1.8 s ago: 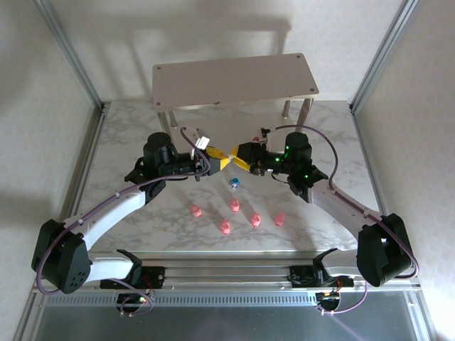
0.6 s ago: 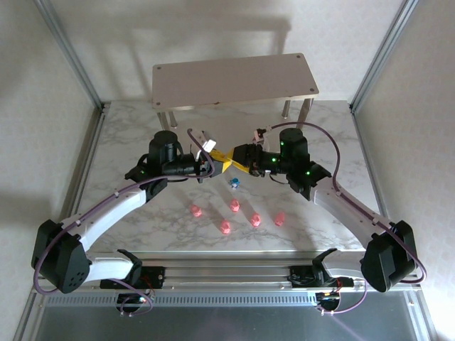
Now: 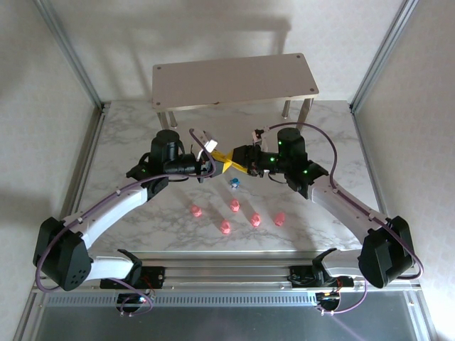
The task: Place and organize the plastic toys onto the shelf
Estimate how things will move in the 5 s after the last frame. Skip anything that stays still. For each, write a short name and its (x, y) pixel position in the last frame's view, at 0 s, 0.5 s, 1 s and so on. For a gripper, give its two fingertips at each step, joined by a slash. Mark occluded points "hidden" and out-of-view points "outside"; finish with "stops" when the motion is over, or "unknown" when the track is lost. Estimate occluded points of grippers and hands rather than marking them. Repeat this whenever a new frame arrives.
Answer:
white and purple figurine: hidden hidden (225, 212) (239, 212) (247, 212) stops
robot's left gripper: (226, 159)/(229, 163) (225, 158)/(227, 162) (226, 156)/(231, 165) (220, 151)/(225, 157) (205, 165)/(213, 169) (165, 159)/(176, 159) (159, 164)/(170, 163) (158, 164)/(168, 163) stops
robot's right gripper: (227, 158)/(230, 163) (227, 158)/(228, 160) (227, 159)/(227, 159) (237, 160)/(239, 160) (243, 182)/(257, 181) (231, 188)/(245, 186) (225, 182)/(239, 181) (231, 182)/(242, 182) (231, 182)/(241, 182) (232, 181)/(238, 181) (231, 171)/(236, 170)

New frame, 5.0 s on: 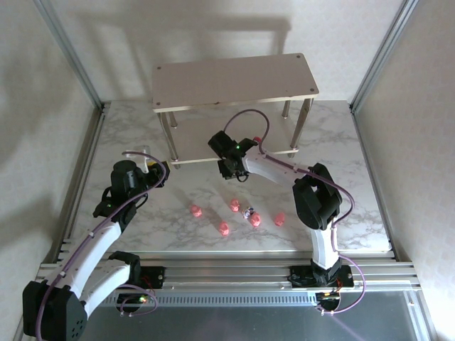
blue figurine: hidden (231, 158) (229, 156) (229, 153) (230, 151) (231, 149) (231, 148) (232, 148) (233, 146) hidden hidden
robot's right gripper: (231, 172)/(236, 171) (228, 154)/(233, 151) (227, 151)/(232, 148) (229, 147)/(233, 145) (229, 146)/(234, 143) (229, 146)/(234, 143) (228, 146)/(234, 142) (228, 146)/(235, 142) (229, 145)/(237, 141) (227, 146)/(238, 140) (228, 149)/(242, 142)

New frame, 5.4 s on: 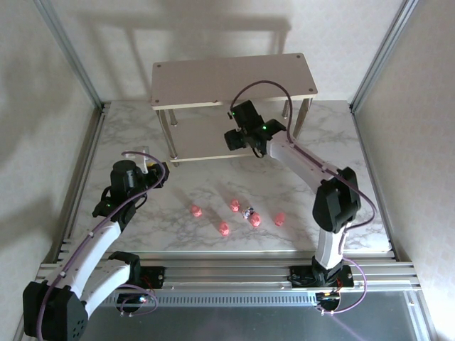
white and purple figurine: (247, 212) (247, 212) hidden hidden hidden hidden hidden (235, 187) (231, 186) (224, 186) (218, 186)
robot's left gripper: (154, 165)/(164, 163) (175, 173)/(185, 174) (182, 181)/(191, 182) (181, 182)/(191, 183) (181, 180)/(191, 181) (180, 179)/(190, 179) (179, 179)/(190, 179) (188, 179)/(199, 181) (211, 189)/(220, 195) (217, 191)/(226, 198) (214, 184)/(222, 189)
robot's right gripper: (232, 140)/(248, 133) (248, 186)/(262, 180) (252, 209)/(265, 203) (248, 213)/(261, 205) (243, 216)/(256, 208) (241, 216)/(254, 209) (244, 211)/(252, 208) (239, 190)/(247, 190) (229, 179)/(235, 181) (221, 180)/(227, 183) (216, 182)/(222, 185)

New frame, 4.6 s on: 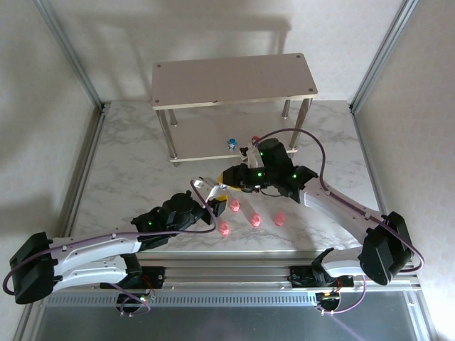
white and purple figurine: (223, 185) (217, 187) hidden hidden hidden hidden (203, 167) (201, 157) (204, 152) (206, 147) (208, 145)
robot's left gripper: (216, 189)/(226, 196) (214, 183)/(222, 189) (213, 183)/(219, 187) (206, 184)/(212, 188) (201, 183)/(207, 186) (199, 177)/(205, 180) (202, 167)/(208, 171) (199, 157)/(204, 160) (203, 152)/(208, 155) (206, 146)/(210, 149) (205, 144)/(209, 147)
robot's right gripper: (220, 181)/(225, 184) (215, 183)/(221, 185) (211, 185)/(216, 187) (205, 187)/(210, 188) (200, 185)/(206, 187) (197, 183)/(208, 187) (235, 161)/(250, 166) (248, 156)/(263, 161) (253, 153)/(268, 159) stops

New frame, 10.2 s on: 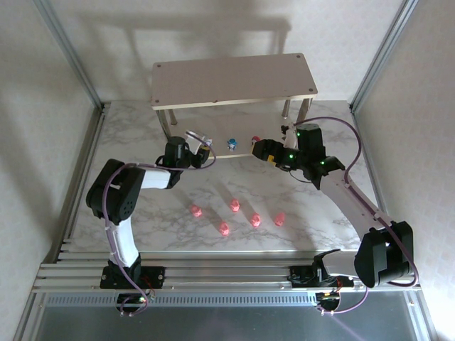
pink pig toy: (279, 219) (279, 219) (279, 219) (279, 219) (279, 219) hidden hidden hidden (258, 209) (259, 211) (259, 215)
robot's left gripper: (200, 145)/(207, 149) (199, 148)/(207, 153) (199, 153)/(207, 157) (183, 147)/(192, 148) (177, 160)/(186, 161) stops
robot's right gripper: (253, 150)/(267, 157) (253, 151)/(267, 158) (255, 152)/(269, 159) (268, 184)/(282, 186) (282, 223)/(295, 224) (276, 221)/(288, 223) (275, 217)/(286, 220) (275, 218)/(284, 220) (262, 211)/(266, 212) (256, 212)/(259, 213) (260, 211)/(271, 216)

